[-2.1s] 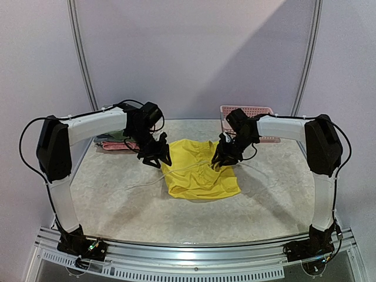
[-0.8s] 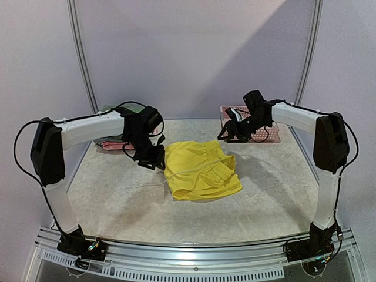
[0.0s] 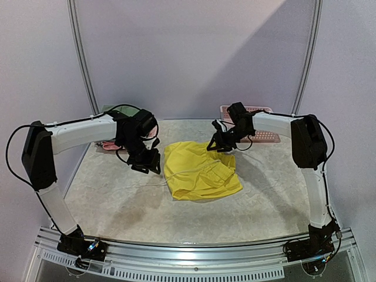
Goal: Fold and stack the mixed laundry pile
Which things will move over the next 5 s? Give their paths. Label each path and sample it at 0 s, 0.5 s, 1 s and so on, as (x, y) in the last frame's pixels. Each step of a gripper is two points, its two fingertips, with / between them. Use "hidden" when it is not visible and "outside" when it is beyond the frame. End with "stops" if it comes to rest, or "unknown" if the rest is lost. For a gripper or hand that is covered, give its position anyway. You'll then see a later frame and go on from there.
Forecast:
folded yellow shorts: (200, 172) (201, 170) (203, 170) (204, 171) stops
robot's left gripper: (149, 172)/(160, 173) (149, 172)/(160, 172) (151, 169)/(161, 170) (171, 158)/(179, 158) (180, 158)/(186, 158) (179, 158)/(184, 157) (177, 161)/(182, 160) (173, 152)/(181, 152) (182, 173)/(189, 174) (184, 185)/(191, 186) (176, 196)/(182, 198)
robot's right gripper: (207, 150)/(212, 151) (211, 145)/(211, 145) (222, 153)/(223, 153) (223, 156)/(230, 157) (216, 145)/(224, 146) (219, 177)/(226, 178) (221, 179)/(226, 181) (215, 163)/(221, 165) (199, 151)/(203, 154) (193, 156)/(196, 158) (194, 155)/(196, 158)

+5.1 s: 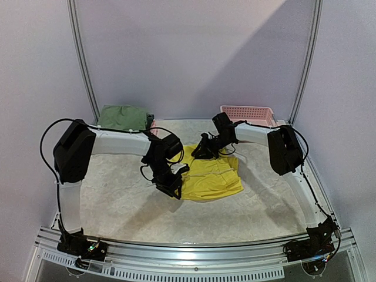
folded yellow shorts: (206, 173) (203, 171) (203, 171) (203, 171) (203, 171) (209, 170) (215, 169) (210, 167) (201, 165) (192, 162) (187, 161)
robot's left gripper: (173, 196)/(180, 198) (144, 160)/(166, 167) (143, 160)/(164, 161) (153, 169)/(172, 168) (160, 173)/(178, 171) (179, 166)/(190, 162) (192, 165)/(192, 165) (189, 160)/(189, 160) (181, 154)/(181, 154) (173, 147)/(173, 147) (165, 143)/(166, 143)
robot's right gripper: (194, 155)/(196, 157) (193, 149)/(196, 151) (216, 136)/(220, 138) (236, 143)/(248, 149) (237, 147)/(251, 153) (238, 149)/(252, 155) (241, 153)/(254, 159) (240, 152)/(254, 158) (240, 155)/(253, 161) stops

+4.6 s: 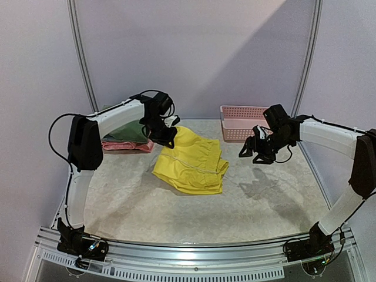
folded yellow shorts: (190, 162) (186, 161) (183, 160) (176, 155) (168, 149) (160, 143) (154, 134) (149, 124) (144, 115) (139, 108) (137, 107)
robot's left gripper: (172, 147)/(172, 147) (165, 144)/(165, 144) (164, 144)/(164, 144) (163, 144)/(163, 144) (161, 141)/(161, 141) (150, 127)/(150, 127) (147, 109)/(147, 109) (152, 107)/(152, 107) (133, 98)/(133, 98) (127, 87)/(127, 87) (131, 80)/(131, 80)
robot's right gripper: (240, 156)/(253, 162) (240, 157)/(253, 163) (240, 158)/(253, 164) (239, 158)/(253, 164) (239, 157)/(252, 164) (238, 159)/(251, 166) (236, 165)/(250, 171) (235, 169)/(249, 176) (230, 166)/(245, 172) (226, 163)/(241, 169) (225, 163)/(241, 169)

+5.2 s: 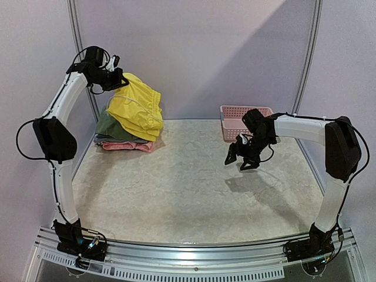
folded yellow shorts: (136, 107) (129, 112) (128, 117) (129, 119) (129, 119) (129, 119) (130, 119) (127, 116) stops
robot's left gripper: (127, 83)/(127, 83) (110, 94)/(110, 94) (97, 109)/(110, 105) (95, 116)/(109, 109) (102, 129)/(111, 124) (101, 131)/(110, 127) (107, 125)/(107, 125) (99, 118)/(99, 118) (94, 128)/(96, 127) (75, 119)/(90, 113) (76, 120)/(97, 114)
robot's right gripper: (226, 164)/(241, 169) (225, 166)/(241, 171) (218, 165)/(234, 170) (213, 164)/(229, 170) (211, 163)/(227, 169) (211, 164)/(227, 170) (212, 164)/(227, 170) (211, 163)/(227, 169) (211, 163)/(227, 169) (205, 136)/(221, 142) (206, 122)/(225, 127)

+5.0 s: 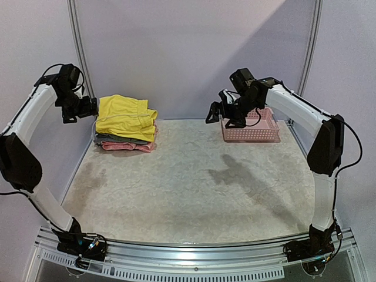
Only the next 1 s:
robot's left gripper: (77, 121)/(98, 115) (84, 124)/(106, 121) (80, 135)/(102, 132)
robot's right gripper: (206, 122)/(226, 127) (219, 104)/(240, 109) (254, 112)/(274, 121)

